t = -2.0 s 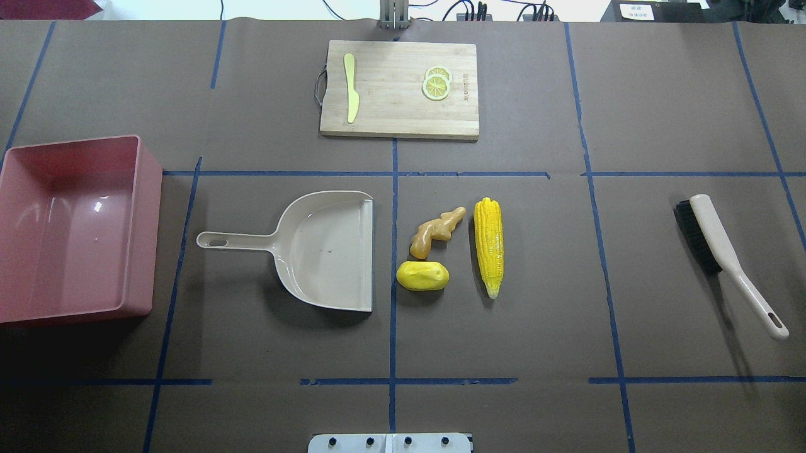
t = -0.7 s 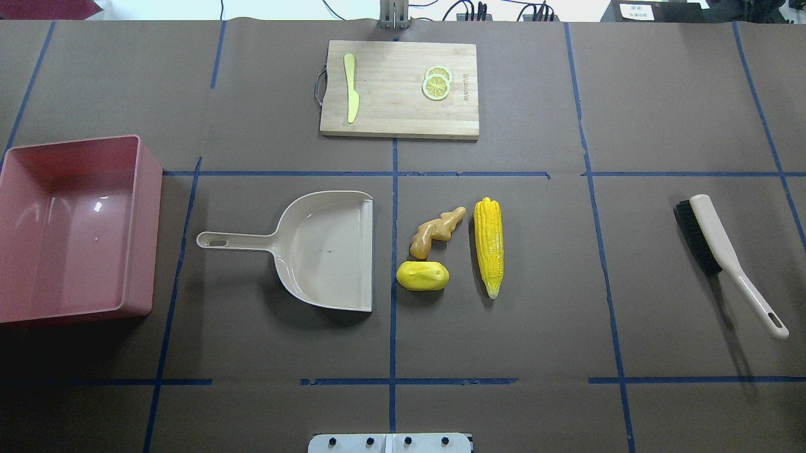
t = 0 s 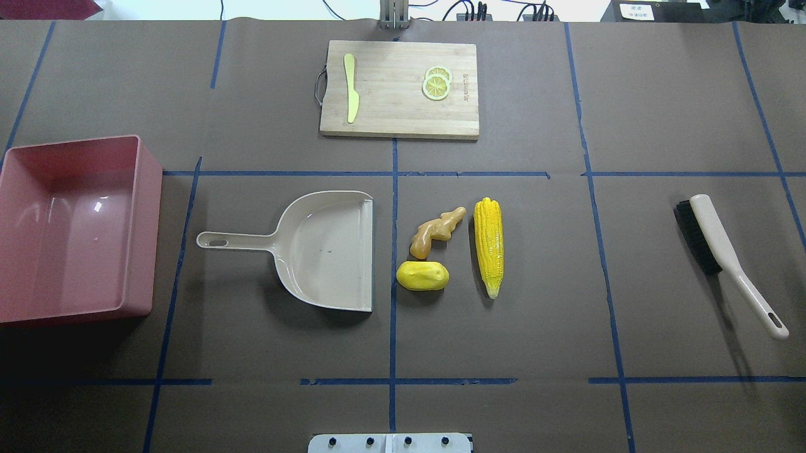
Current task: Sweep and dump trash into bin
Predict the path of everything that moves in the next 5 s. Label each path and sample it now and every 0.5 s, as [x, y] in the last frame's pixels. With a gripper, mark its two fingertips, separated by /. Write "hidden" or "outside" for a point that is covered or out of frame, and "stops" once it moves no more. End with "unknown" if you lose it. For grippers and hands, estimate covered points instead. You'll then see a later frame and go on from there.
robot's left gripper: outside outside outside/[22, 174] [39, 123]/[75, 154] [114, 120]/[144, 158] [180, 153]/[204, 195] [217, 165]/[228, 214] [230, 179]/[239, 229] [236, 188]/[243, 238] stops
robot's right gripper: outside outside outside outside outside [765, 164]/outside [736, 195]/[786, 198] [736, 254]/[785, 255] [724, 282]/[772, 281] [719, 292]/[759, 290] [726, 294]/[747, 293]

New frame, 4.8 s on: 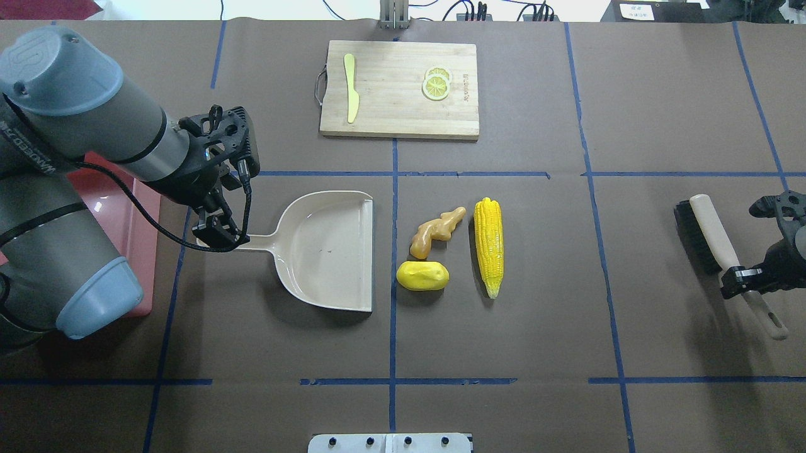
beige dustpan: [310, 249] [310, 249] [310, 249] [310, 249] [310, 249] [310, 249] [310, 249] [310, 249] [309, 244] [307, 236] [311, 229]
beige hand brush with black bristles: [725, 258] [726, 253] [722, 244] [693, 221] [655, 213] [631, 212] [621, 214] [618, 218] [616, 220] [613, 221] [608, 225]
robot's left gripper: [237, 189]/[244, 239] [237, 190]/[244, 240] [242, 200]/[248, 251] [249, 220]/[249, 269] [243, 217]/[238, 264] [244, 217]/[239, 261] [245, 220]/[241, 264] [244, 224]/[240, 267] [244, 229]/[241, 269] [240, 231]/[239, 254] [239, 225]/[239, 241]
robot's right gripper: [722, 294]/[751, 292] [730, 293]/[744, 292] [723, 283]/[736, 282] [690, 260]/[704, 259] [650, 251]/[664, 251] [623, 252]/[637, 252] [616, 253]/[630, 253] [613, 257]/[627, 257] [610, 258]/[624, 259] [608, 259]/[622, 260] [603, 263]/[617, 264]

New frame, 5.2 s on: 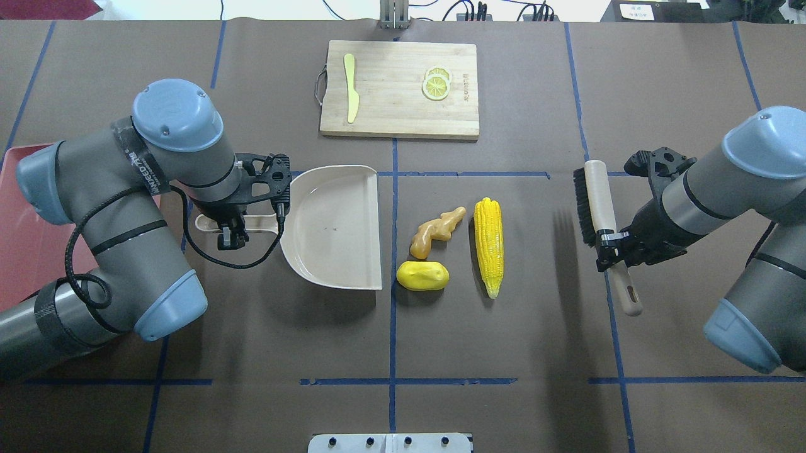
beige dustpan: [316, 226] [320, 234] [328, 258] [336, 265] [340, 268] [340, 267] [353, 257] [358, 255] [359, 254] [360, 250] [369, 255]
beige hand brush with black bristles: [604, 228] [597, 238] [579, 246] [541, 255] [508, 261] [492, 264] [469, 275] [446, 280] [422, 277] [413, 270] [422, 240]
yellow corn cob: [489, 247] [489, 247] [489, 247] [489, 247] [474, 249] [459, 253] [431, 255] [413, 254] [392, 256] [388, 249] [395, 245]
tan ginger root: [436, 232] [436, 232] [436, 232] [436, 232] [432, 230] [425, 228] [368, 258] [360, 261] [354, 262] [358, 259] [362, 266]
yellow toy potato: [422, 276] [422, 276] [422, 276] [422, 276] [422, 276] [422, 276] [394, 294] [387, 296] [385, 295] [389, 292] [396, 293]
robot's left gripper: [242, 223]/[242, 239] [245, 226]/[245, 242] [255, 248]/[254, 264] [265, 256]/[264, 273] [267, 256]/[266, 272] [266, 256]/[265, 272] [282, 249]/[282, 266] [287, 247]/[287, 263] [288, 246]/[288, 263] [293, 245]/[294, 261] [296, 258]/[298, 273]
robot's right gripper: [599, 267]/[613, 267] [592, 276]/[607, 277] [575, 285]/[590, 285] [542, 297]/[557, 296] [503, 301]/[517, 300] [491, 304]/[505, 303] [470, 317]/[484, 315] [450, 324]/[465, 322] [421, 321]/[436, 319] [412, 314]/[427, 313] [419, 285]/[434, 284]

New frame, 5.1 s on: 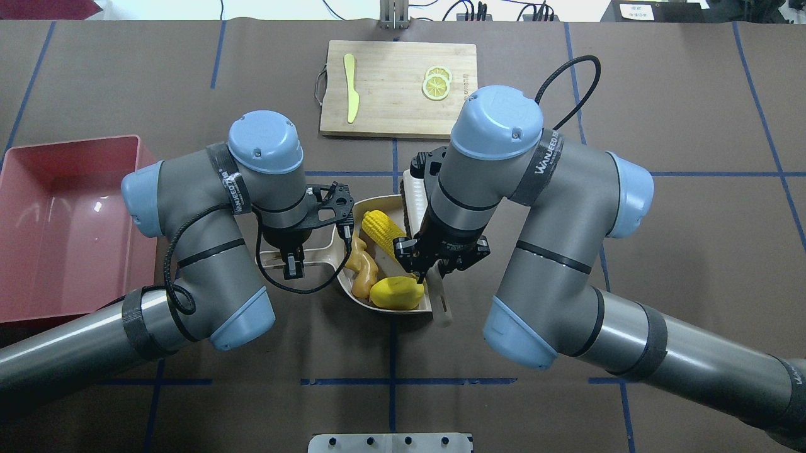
beige dustpan: [370, 255] [381, 258] [386, 237] [351, 197] [254, 154] [130, 126] [29, 140] [1, 169] [0, 190] [0, 208] [0, 216]
beige hand brush with black bristles: [423, 237] [437, 211] [499, 182] [555, 158] [622, 135] [696, 131] [751, 148] [776, 190] [754, 212] [750, 227] [749, 232]
yellow corn cob: [395, 244] [407, 249] [412, 228] [379, 183] [278, 139] [151, 111] [34, 126] [1, 164] [0, 187] [0, 206] [35, 216]
tan ginger root: [363, 267] [371, 268] [375, 248] [342, 211] [246, 176] [121, 152] [13, 167] hidden hidden hidden hidden
yellow toy potato: [397, 293] [409, 294] [414, 272] [384, 228] [290, 187] [171, 159] [54, 175] [5, 204] [0, 227] [0, 245] [9, 254]
robot's left gripper: [297, 258]/[298, 274] [305, 265]/[306, 280] [313, 250]/[315, 265] [275, 218]/[277, 234] [178, 192]/[181, 208] [41, 184]/[46, 200] outside outside outside outside outside
robot's right gripper: [420, 281]/[435, 280] [430, 255]/[445, 255] [487, 225]/[504, 227] [543, 207]/[561, 209] [609, 183]/[627, 185] [694, 181]/[712, 179] [761, 190]/[777, 187] [785, 229]/[802, 228] [755, 253]/[771, 254] [748, 267]/[763, 268] [747, 272]/[763, 273]

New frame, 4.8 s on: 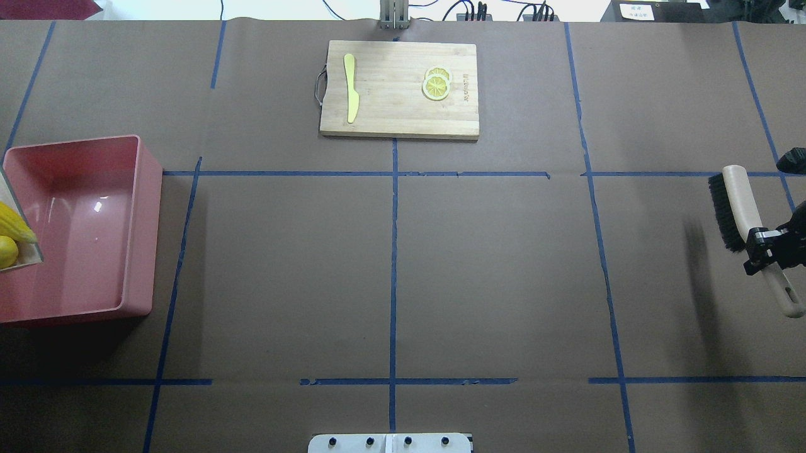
beige dustpan: [0, 216] hidden hidden [0, 230] [0, 219] [0, 195] [26, 177] [101, 168] [204, 189] [277, 217] [298, 232]
beige hand brush with black bristles: [749, 232] [749, 233] [743, 241] [735, 250] [731, 259] [726, 263] [717, 264] stops
yellow corn cob: [0, 218] [80, 213] [96, 213] [103, 213] [103, 213] [103, 213] [103, 213] hidden [103, 214] [103, 214] hidden
tan ginger root: hidden [23, 224] [70, 203] [124, 178] [128, 176] [128, 176] [128, 176] hidden hidden [128, 176] [128, 176]
yellow toy potato: [0, 253] [19, 256] [61, 270] [106, 284] [110, 286] [110, 286] [110, 286] [110, 286] [110, 286] [110, 286] hidden
robot's left gripper: outside outside outside outside outside outside outside outside [119, 189]/[119, 209] [193, 208]/[190, 226] [231, 221]/[228, 237]
robot's right gripper: [747, 270]/[763, 272] [747, 272]/[762, 273] [746, 275]/[761, 276] [734, 287]/[749, 287] [730, 296]/[744, 297] [728, 298]/[743, 299] [716, 296]/[751, 297] [717, 281]/[763, 282] [743, 239]/[791, 244] [745, 218]/[793, 223] [742, 211]/[790, 215]

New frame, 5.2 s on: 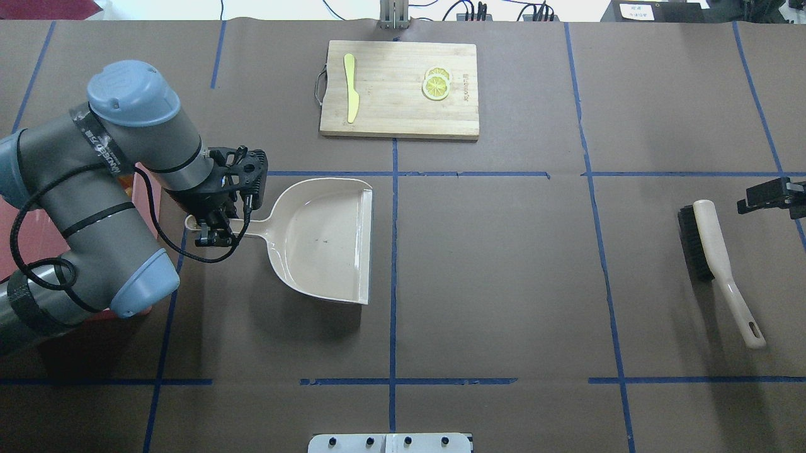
robot's left gripper: [236, 227]/[233, 243] [246, 238]/[244, 254] [246, 231]/[244, 247] [249, 230]/[247, 246] [254, 219]/[248, 260] [251, 208]/[248, 253] [179, 143]/[187, 188] [7, 104]/[40, 141] outside outside outside
robot's right gripper: [740, 209]/[788, 213] [738, 205]/[786, 210] [737, 204]/[786, 208] [737, 204]/[785, 208] [736, 203]/[784, 207] [735, 202]/[784, 206] [751, 184]/[800, 190] [797, 155]/outside outside outside outside

